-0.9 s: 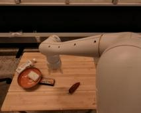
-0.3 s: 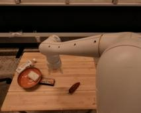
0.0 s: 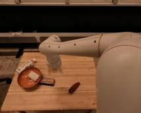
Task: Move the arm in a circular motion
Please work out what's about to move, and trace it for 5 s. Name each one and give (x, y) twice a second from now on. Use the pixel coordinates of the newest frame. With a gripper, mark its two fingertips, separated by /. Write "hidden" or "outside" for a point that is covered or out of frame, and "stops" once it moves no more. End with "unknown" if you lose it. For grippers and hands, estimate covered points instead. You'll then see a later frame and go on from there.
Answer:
robot's right gripper: (49, 74)/(63, 73) (49, 74)/(63, 73) (49, 74)/(63, 73) (45, 75)/(60, 74) (53, 81)/(68, 81) (71, 79)/(85, 82) (75, 66)/(87, 69) (63, 58)/(75, 59) (49, 55)/(61, 54) (31, 59)/(44, 55) (17, 70)/(31, 62)

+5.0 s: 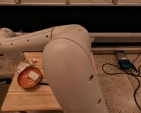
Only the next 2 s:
robot's right gripper: (17, 70)/(31, 62) (10, 89)/(25, 77) (24, 100)/(40, 88) (48, 91)/(63, 84) (62, 77)/(77, 75)

